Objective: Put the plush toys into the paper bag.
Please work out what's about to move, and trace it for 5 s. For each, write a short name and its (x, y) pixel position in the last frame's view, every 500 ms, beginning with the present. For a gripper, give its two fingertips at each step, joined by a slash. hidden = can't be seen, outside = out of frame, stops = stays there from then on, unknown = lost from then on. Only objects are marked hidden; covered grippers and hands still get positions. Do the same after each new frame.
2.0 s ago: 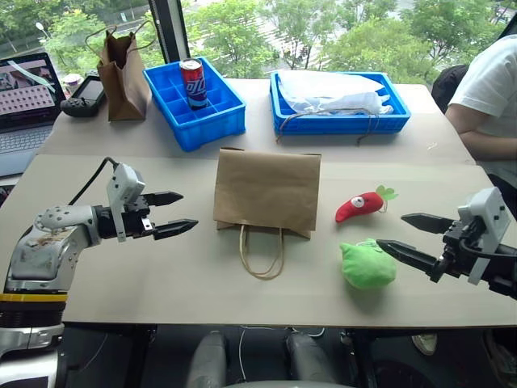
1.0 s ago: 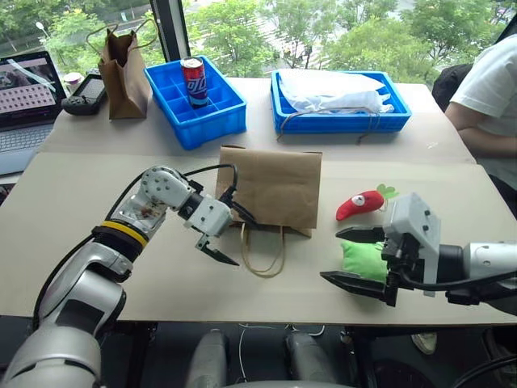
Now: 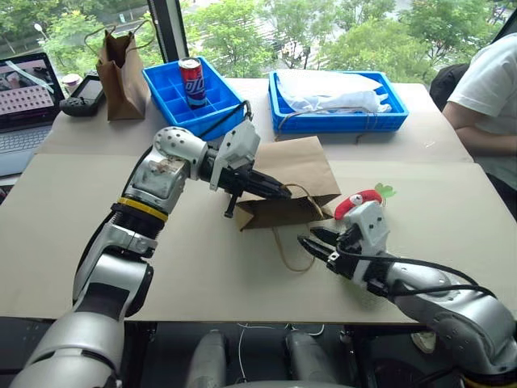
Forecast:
brown paper bag: (284, 183) (257, 191) (253, 179) (254, 164) (255, 170) (256, 177) (255, 178) (250, 177) (248, 178) (254, 177) (256, 178)
red chili plush toy: (364, 204) (364, 204) (360, 202) (360, 202) (360, 202) (360, 202) (360, 202) (360, 202) (360, 201) (357, 197) (310, 196)
left gripper: (291, 192)/(289, 197) (308, 188)/(306, 192) (296, 139)/(295, 142) (249, 91)/(248, 95) (258, 102)/(258, 106) (267, 112)/(268, 116) (266, 116)/(267, 120) (257, 124)/(258, 127) (262, 140)/(263, 144) (265, 141)/(265, 144) (280, 143)/(280, 146)
right gripper: (310, 230)/(297, 238) (292, 225)/(288, 227) (288, 221)/(284, 224) (288, 221)/(285, 224) (284, 218)/(281, 221) (280, 214)/(276, 218) (276, 212)/(272, 216) (290, 204)/(282, 212) (367, 168)/(351, 189) (353, 191)/(348, 199) (300, 189)/(297, 197)

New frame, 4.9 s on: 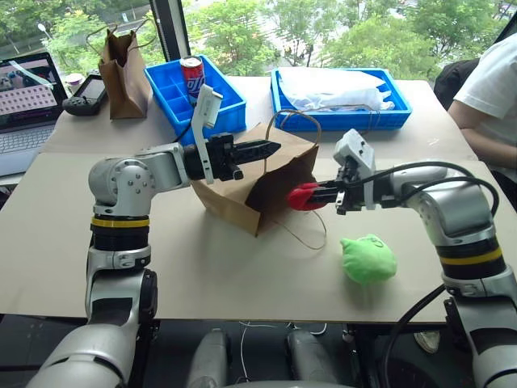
brown paper bag: (256, 178) (256, 178) (257, 178) (259, 181) (258, 183) (256, 181) (242, 189) (240, 191) (238, 191) (238, 190) (255, 184)
round green plush toy: (369, 259) (369, 259) (369, 259) (369, 259) (369, 235) (296, 196) hidden hidden hidden hidden hidden
left gripper: (280, 144)/(280, 147) (280, 141)/(280, 144) (282, 139)/(282, 142) (288, 145)/(288, 148) (290, 148)/(290, 151) (291, 145)/(291, 148) (291, 143)/(291, 146) (293, 144)/(293, 147) (291, 144)/(291, 147) (288, 140)/(288, 143) (277, 119)/(278, 123)
right gripper: (309, 189)/(306, 198) (263, 188)/(260, 195) (292, 178)/(277, 198) (355, 227)/(335, 251) (368, 223)/(358, 233) (291, 189)/(284, 199) (271, 169)/(260, 194) (324, 167)/(302, 189) (313, 214)/(309, 215) (311, 185)/(307, 187) (303, 121)/(299, 123)

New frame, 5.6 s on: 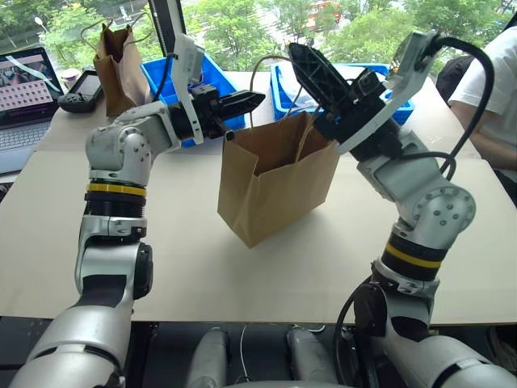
brown paper bag: (276, 178) (275, 183) (273, 184) (275, 180) (278, 179) (279, 179) (279, 179) (277, 182) (277, 193) (279, 207) (278, 215)
left gripper: (264, 95)/(265, 98) (268, 112)/(269, 116) (271, 116)/(272, 120) (217, 104)/(231, 119) (194, 152)/(207, 176) (215, 158)/(227, 186) (232, 168)/(239, 197) (242, 176)/(245, 188) (243, 180)/(244, 183) (241, 183)/(241, 187) (237, 195)/(236, 198)
right gripper: (293, 44)/(288, 46) (285, 83)/(280, 85) (284, 99)/(279, 103) (296, 142)/(289, 147) (313, 191)/(302, 207) (286, 192)/(281, 198) (266, 184)/(263, 187) (259, 181)/(256, 184) (302, 206)/(298, 208) (371, 247)/(368, 249) (394, 245)/(391, 248)

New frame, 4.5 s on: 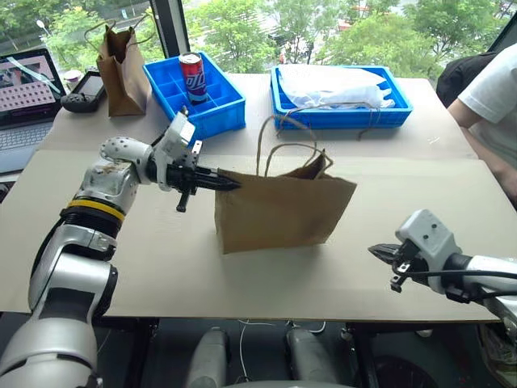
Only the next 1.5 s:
brown paper bag: (279, 207) (278, 215) (273, 209) (267, 203)
left gripper: (241, 183)/(241, 187) (237, 195)/(236, 198) (223, 184)/(222, 194) (189, 158)/(187, 192)
right gripper: (371, 247)/(368, 249) (394, 245)/(391, 248) (384, 238)/(380, 240) (380, 233)/(376, 235)

